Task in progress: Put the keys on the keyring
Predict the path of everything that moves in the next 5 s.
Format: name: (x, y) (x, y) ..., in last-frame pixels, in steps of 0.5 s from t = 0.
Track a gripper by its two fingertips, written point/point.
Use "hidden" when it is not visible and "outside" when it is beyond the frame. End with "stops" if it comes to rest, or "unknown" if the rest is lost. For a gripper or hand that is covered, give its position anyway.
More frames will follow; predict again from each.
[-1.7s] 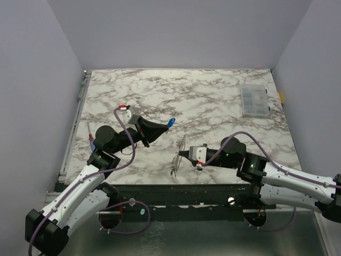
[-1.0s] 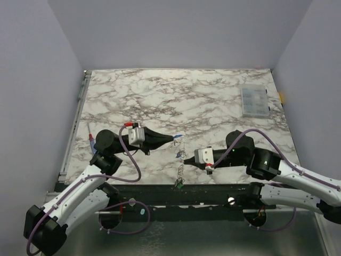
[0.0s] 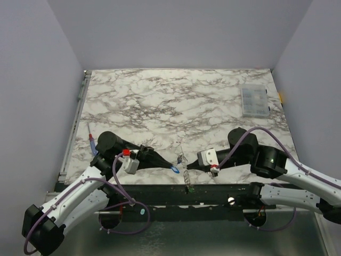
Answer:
key with blue tag: (175, 169) (176, 172) (177, 175) stops
metal keyring holder with keys: (185, 169) (183, 171) (181, 173) (181, 173) (181, 173) (180, 173) (180, 173) (180, 172) stops
robot's left gripper: (171, 167)/(171, 167) (173, 171)/(173, 171) (174, 172)/(174, 172) stops

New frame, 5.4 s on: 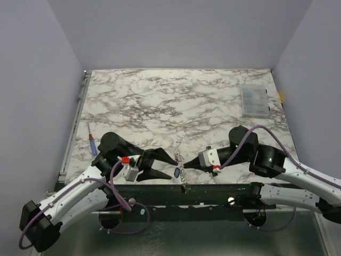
key with blue tag: (177, 172) (180, 161) (179, 157) (178, 156) (177, 157) (176, 158) (175, 157) (176, 157) (176, 157) (174, 153) (172, 148)
metal keyring holder with keys: (182, 169) (182, 160) (180, 157) (179, 157) (179, 158) (179, 158) (178, 158) (178, 158) (177, 156) (177, 153) (175, 148)
robot's left gripper: (177, 165)/(172, 178) (177, 156)/(176, 163) (175, 148)/(175, 154) (176, 147)/(176, 152) (176, 146)/(176, 155) (175, 148)/(176, 157) (175, 150)/(175, 156) (177, 150)/(177, 155) (177, 153)/(177, 153) (176, 148)/(176, 148) (175, 143)/(175, 143)
robot's right gripper: (183, 166)/(183, 166) (184, 158)/(184, 158) (183, 152)/(183, 152) (182, 153)/(182, 153) (181, 155)/(181, 155) (181, 155)/(181, 155) (180, 155)/(180, 155) (179, 154)/(179, 154) (178, 154)/(178, 154) (177, 157)/(177, 150) (174, 154)/(175, 142)

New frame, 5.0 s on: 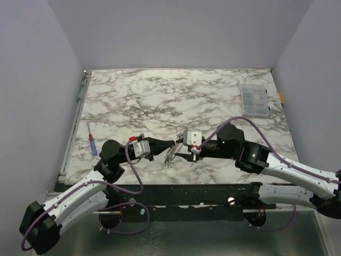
robot's left gripper: (175, 143)/(175, 143) (174, 144)/(174, 144) (173, 145)/(173, 145) (174, 145)/(174, 145) (173, 146)/(173, 146) (173, 146)/(173, 146) (173, 147)/(173, 147) (173, 147)/(173, 147) (172, 145)/(173, 149) (171, 143)/(173, 150) (175, 147)/(175, 152)
robot's right gripper: (174, 154)/(175, 142) (175, 151)/(178, 137) (177, 148)/(178, 139) (173, 150)/(174, 142) (173, 148)/(173, 143) (173, 148)/(173, 142) (172, 148)/(173, 143) (173, 147)/(173, 146) (174, 147)/(174, 147) (180, 148)/(180, 148) (179, 147)/(179, 147)

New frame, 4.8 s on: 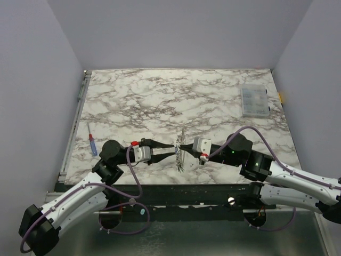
key with blue tag: (176, 150) (176, 151) (177, 151) (176, 150) (175, 149) (175, 149) (174, 150) (172, 153) (170, 151) stops
robot's left gripper: (174, 146)/(175, 152) (175, 146)/(175, 151) (175, 148)/(176, 149) (175, 148)/(175, 148) (175, 146)/(175, 146) (174, 143)/(175, 149) (174, 144)/(175, 149) (175, 147)/(175, 147) (174, 144)/(174, 144) stops
robot's right gripper: (179, 146)/(179, 146) (178, 149)/(178, 149) (178, 150)/(178, 150) (176, 147)/(176, 147) (176, 146)/(176, 146) (176, 146)/(176, 146) (174, 148)/(174, 148) (174, 149)/(174, 148) (174, 146)/(176, 133) (174, 154)/(174, 143) (174, 146)/(174, 137)

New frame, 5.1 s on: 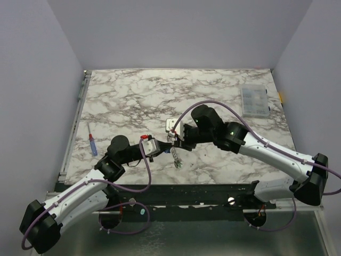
key with blue tag: (168, 150) (167, 150) (170, 149) (173, 147) (175, 147) (175, 147) (175, 147) (177, 146) (176, 145) (182, 147) (185, 152)
metal keyring holder with keys: (174, 148) (172, 148) (175, 148) (177, 148) (177, 148) (177, 148) (177, 148) (179, 147) (178, 146) (184, 149) (186, 154)
robot's left gripper: (173, 145)/(173, 145) (173, 145)/(173, 145) (172, 145)/(172, 145) (172, 142)/(173, 148) (173, 142)/(174, 147) (173, 142)/(174, 146) (174, 143)/(174, 143) (174, 143)/(174, 143) (173, 139)/(175, 146) (174, 138)/(176, 148) (179, 140)/(179, 150)
robot's right gripper: (173, 146)/(173, 137) (171, 145)/(171, 142) (171, 144)/(171, 144) (175, 143)/(175, 143) (176, 142)/(176, 142) (176, 143)/(176, 143) (176, 143)/(176, 143) (178, 140)/(178, 140) (178, 139)/(178, 139) (184, 143)/(184, 143) (189, 149)/(189, 149)

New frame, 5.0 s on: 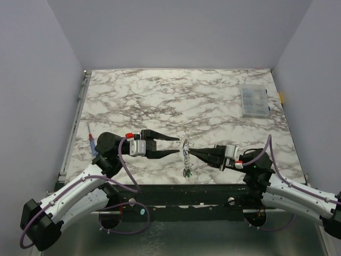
key with blue tag: (185, 152) (185, 152) (185, 151) (185, 151) (184, 148) (183, 147) (183, 147) (182, 147) stops
metal keyring holder with keys: (186, 154) (187, 154) (186, 154) (187, 152) (185, 149) stops
robot's left gripper: (179, 140)/(179, 150) (181, 144)/(181, 152) (185, 146)/(185, 151) (186, 148)/(186, 148) (185, 145)/(185, 145) (183, 144)/(183, 144) (183, 145)/(183, 145) (183, 146)/(183, 146) (182, 145)/(182, 145) (180, 140)/(182, 148) (180, 140)/(182, 148)
robot's right gripper: (189, 149)/(189, 149) (191, 148)/(191, 148) (188, 149)/(188, 149) (186, 149)/(186, 149) (184, 149)/(186, 140) (181, 144)/(184, 129) (183, 148)/(184, 140) (182, 146)/(182, 141) (182, 144)/(182, 144) (185, 141)/(185, 141) (185, 141)/(185, 141)

